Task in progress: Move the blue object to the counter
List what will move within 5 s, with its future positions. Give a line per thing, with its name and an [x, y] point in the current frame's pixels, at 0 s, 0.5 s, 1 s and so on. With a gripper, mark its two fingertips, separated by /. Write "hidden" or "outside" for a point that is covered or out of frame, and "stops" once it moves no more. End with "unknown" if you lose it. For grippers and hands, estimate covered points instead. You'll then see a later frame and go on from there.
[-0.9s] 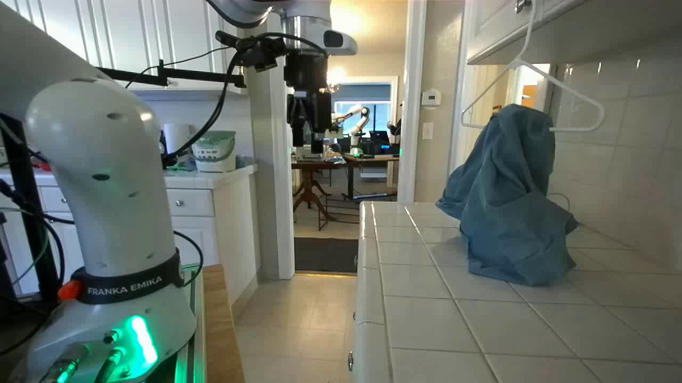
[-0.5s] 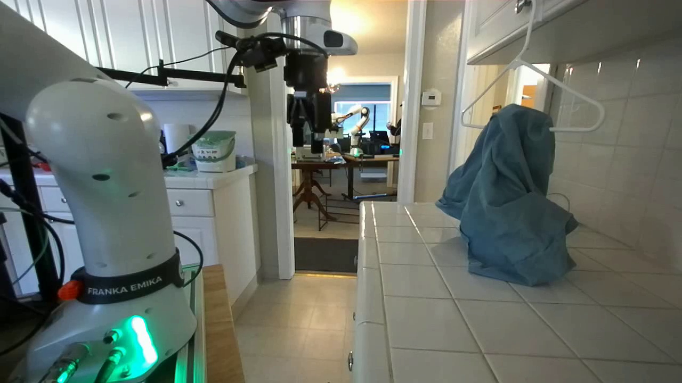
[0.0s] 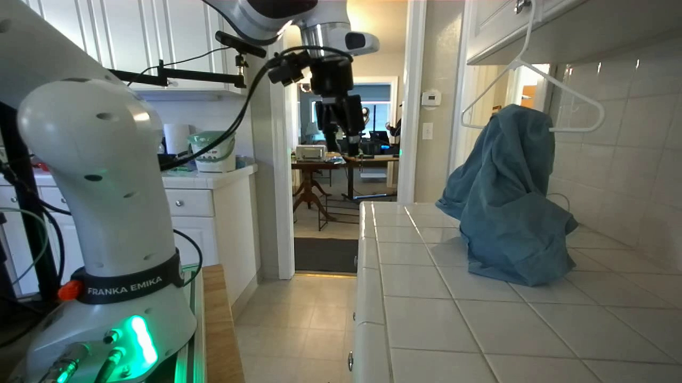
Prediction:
blue cloth: [509, 200] [509, 200] [509, 200] [509, 200] [509, 200] [508, 201] [499, 203] [481, 205] [464, 208] [447, 211] [435, 214]
white plastic hanger: [531, 91] [531, 91] [531, 91] [531, 91] [531, 91] [529, 91] [524, 91] [511, 91] [503, 87] stops
gripper: [354, 155]/[334, 152] [417, 172]/[400, 172] [459, 167]/[441, 170] [484, 155]/[457, 160] [497, 159]/[479, 161] [490, 167]/[488, 167] [469, 176]/[469, 176] [432, 193]/[432, 193] [398, 223]/[397, 223] [374, 243]/[373, 243] [353, 258]/[353, 258]

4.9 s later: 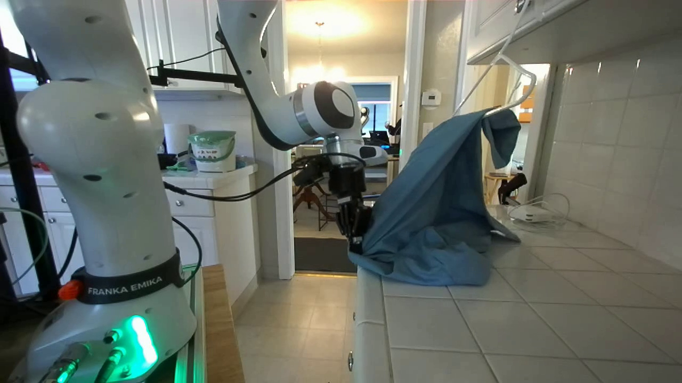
blue cloth: [437, 213] [429, 218] [423, 220] [416, 222] [425, 239] [442, 237] [459, 234] [462, 239] [465, 242] [472, 246] [479, 251]
white plastic hanger: [498, 80] [509, 94] [506, 94] [507, 93] [530, 89] [528, 89] [522, 89] [520, 90] [525, 90] [519, 90] [529, 90]
gripper: [358, 254]/[358, 254] [348, 265]/[348, 265] [344, 270]/[344, 270] [327, 275]/[326, 275] [357, 249]/[357, 249] [444, 179]/[443, 179] [493, 202]/[492, 202] [491, 231]/[491, 231] [494, 231]/[494, 231] [522, 235]/[522, 235] [530, 255]/[528, 252]

